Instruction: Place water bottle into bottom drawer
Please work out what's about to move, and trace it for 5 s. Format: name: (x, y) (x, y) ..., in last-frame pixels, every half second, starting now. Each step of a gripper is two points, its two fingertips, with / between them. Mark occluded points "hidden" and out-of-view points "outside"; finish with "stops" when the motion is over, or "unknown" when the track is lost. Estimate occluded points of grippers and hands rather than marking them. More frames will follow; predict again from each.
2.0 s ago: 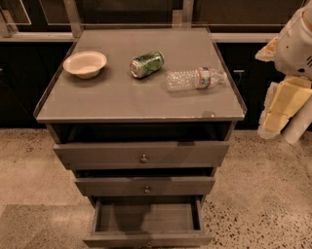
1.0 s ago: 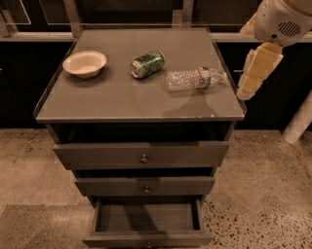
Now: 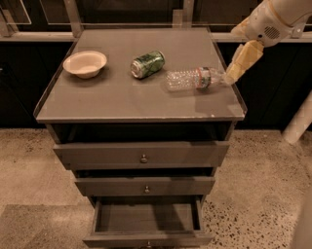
clear plastic water bottle: (195, 79) (195, 79) (195, 79) (195, 79) (195, 79) (193, 78) (196, 77) (201, 75) (207, 73) (201, 85) (195, 97)
robot gripper with yellow fingers: (227, 81)/(233, 32) (213, 84)/(217, 42) (207, 88)/(210, 50) (203, 92)/(206, 57) (198, 92)/(201, 63) (197, 88)/(200, 67) (200, 85)/(204, 68) (205, 84)/(209, 66) (211, 83)/(214, 65) (207, 95)/(210, 76) (203, 107)/(206, 87)

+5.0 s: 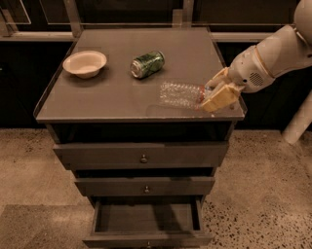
clear plastic water bottle: (195, 97) (199, 105) (195, 121) (202, 153) (205, 163) (201, 185) (195, 203) (195, 205) (190, 211) (185, 218) (183, 220)
robot gripper with yellow fingers: (203, 107)/(206, 87) (204, 116)/(207, 94) (200, 133)/(204, 109) (205, 167)/(212, 146) (207, 178)/(215, 158) (204, 198)/(212, 183) (197, 214)/(206, 204) (196, 216)/(205, 206) (191, 220)/(200, 211) (186, 223)/(194, 216) (184, 223)/(191, 218)

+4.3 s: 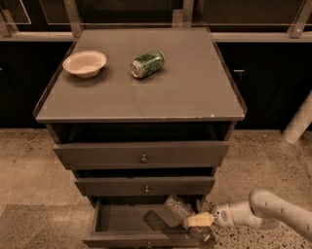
clear plastic water bottle: (186, 217) (183, 219) (181, 221) (179, 220) (180, 218) (181, 216) (182, 214) (183, 212) (184, 212) (184, 212) (179, 213)
robot gripper with yellow fingers: (187, 222)/(195, 216) (184, 223)/(192, 217) (182, 224)/(190, 218) (180, 223)/(187, 218) (180, 219)/(188, 215) (180, 216)/(188, 212) (181, 212)/(188, 209) (181, 209)/(189, 207) (181, 209)/(189, 206) (181, 209)/(188, 206) (180, 207)/(188, 211)

